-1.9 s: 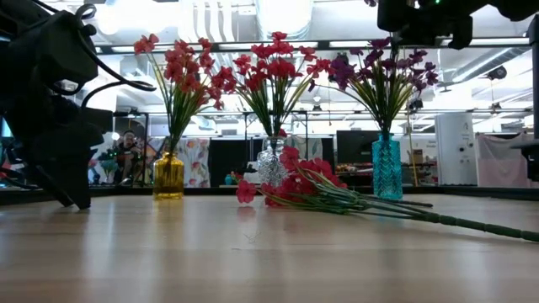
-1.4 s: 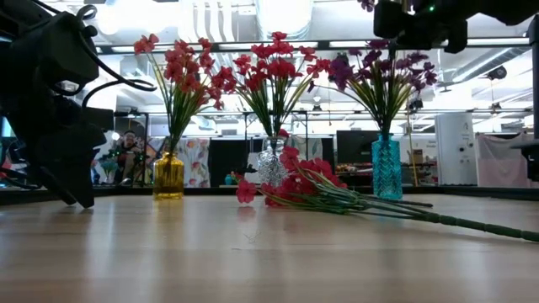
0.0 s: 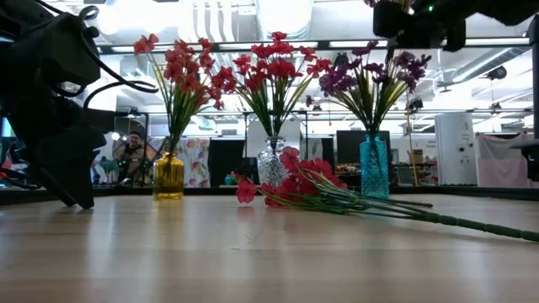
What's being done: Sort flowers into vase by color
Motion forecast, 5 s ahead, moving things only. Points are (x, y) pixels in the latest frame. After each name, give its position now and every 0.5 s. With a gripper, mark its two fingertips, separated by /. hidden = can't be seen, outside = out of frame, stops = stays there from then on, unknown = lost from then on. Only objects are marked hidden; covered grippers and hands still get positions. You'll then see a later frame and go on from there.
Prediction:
purple flower bunch: (390, 25) (384, 18) (384, 10) (392, 7) (402, 11) (399, 15) (393, 19) (393, 19) (394, 14) (402, 11) (413, 12)
robot's left gripper: (70, 204)/(85, 209) (73, 175)/(74, 167) (151, 65)/(144, 38) (214, 43)/(227, 34) (257, 24)/(279, 25) (290, 63)/(314, 69) (294, 66)/(318, 74) (294, 66)/(318, 74) (294, 67)/(318, 75) (338, 55)/(361, 58) (348, 49)/(378, 44)
robot's right gripper: (390, 46)/(391, 47) (383, 23)/(385, 23) outside outside (398, 5)/(399, 5) (403, 15)/(404, 15) (387, 23)/(388, 23) (388, 23)/(389, 23) (389, 22)/(390, 23) outside (412, 6)/(413, 6)

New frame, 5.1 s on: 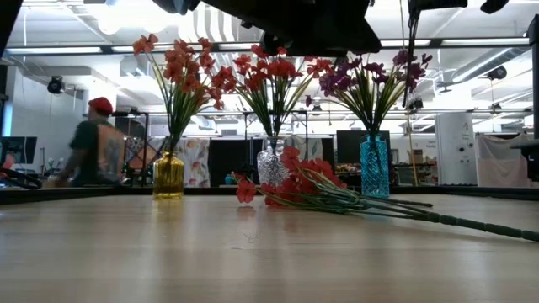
purple flower bunch: (414, 13) (407, 10) (376, 8) (385, 14) stops
robot's left gripper: (347, 51)/(376, 47) (359, 58)/(392, 52) (372, 92)/(408, 93) (367, 110)/(402, 111) (363, 110)/(399, 111) (347, 115)/(392, 112) (363, 134)/(402, 131) (354, 139)/(391, 136) (358, 153)/(395, 150) (356, 153)/(391, 150) (359, 149)/(394, 145)
robot's right gripper: (412, 7)/(413, 8) (403, 4)/(404, 4) outside (383, 15)/(384, 15) (384, 16)/(385, 16) (383, 15)/(384, 15) (383, 15)/(383, 16) (382, 15)/(383, 16) (381, 17)/(382, 18) (379, 19)/(380, 19) (377, 22)/(378, 22)

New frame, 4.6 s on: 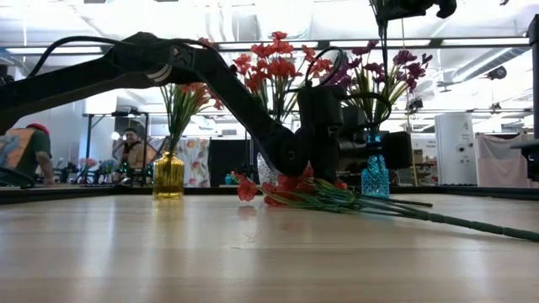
purple flower bunch: (383, 15) (383, 17) (383, 18) (382, 21) (380, 24) (378, 29) (379, 36) (380, 42) (380, 42) (381, 45) (384, 50)
robot's right gripper: (379, 19)/(380, 20) (377, 22)/(378, 22) (377, 22)/(378, 22) (381, 35)/(382, 35) (383, 42)/(384, 42) (376, 47)/(377, 47) (377, 54)/(379, 54) (378, 62)/(379, 62) (378, 62)/(379, 62) (380, 68)/(381, 69) (382, 74)/(383, 74)

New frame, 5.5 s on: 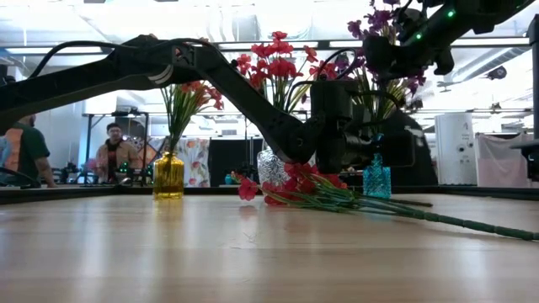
purple flower bunch: (385, 52) (386, 60) (384, 65) (382, 66) (378, 73) (379, 75) (380, 77) (381, 78) (381, 79) (382, 81) (383, 83)
robot's right gripper: (381, 78)/(382, 78) (384, 86)/(385, 87) (383, 93)/(384, 93) (381, 95)/(382, 95) (378, 104)/(379, 104) (377, 109)/(378, 109) (375, 105)/(384, 105) (374, 93)/(386, 94) (378, 94)/(379, 94) (380, 97)/(380, 97) (382, 100)/(382, 100)

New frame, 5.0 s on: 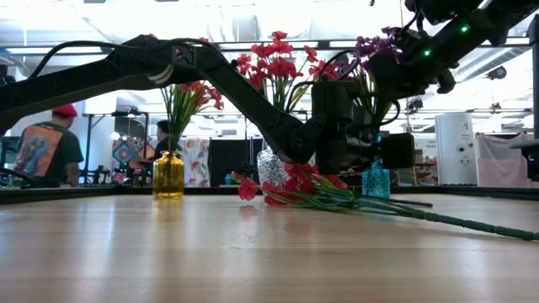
robot's left gripper: (364, 156)/(389, 155) (364, 156)/(389, 155) (360, 154)/(386, 154) (362, 151)/(389, 151) (363, 148)/(390, 148) (364, 131)/(392, 134) (376, 95)/(410, 98) (403, 4)/(448, 0) outside outside outside
robot's right gripper: (382, 100)/(382, 100) (385, 102)/(385, 102) (380, 101)/(388, 101) (380, 100)/(394, 100) (392, 94)/(409, 98) (399, 97)/(415, 102) (415, 104)/(430, 113) (425, 104)/(435, 119) (426, 107)/(434, 121) (430, 103)/(436, 121) (409, 111)/(415, 130)

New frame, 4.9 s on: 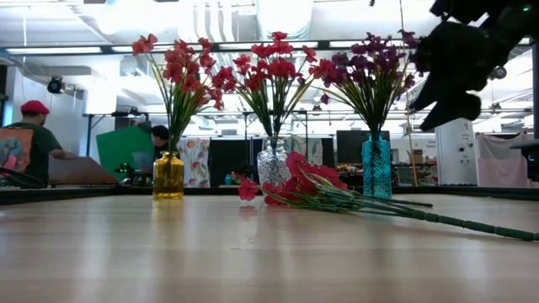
red flower bunch: (344, 198) (344, 198) (344, 198) (344, 198) (343, 198) (339, 198) (330, 195) (327, 134) (335, 50) (322, 11) (305, 7)
robot's left gripper: outside outside outside outside outside outside outside outside (227, 0)/outside outside (232, 33)/(237, 36)
robot's right gripper: (418, 110)/(424, 127) (392, 134)/(399, 148) (366, 141)/(377, 156) (359, 140)/(369, 154) (329, 177)/(346, 186) (311, 212)/(335, 210) (321, 211)/(331, 211) (336, 165)/(337, 165) (312, 25)/(312, 25) outside outside

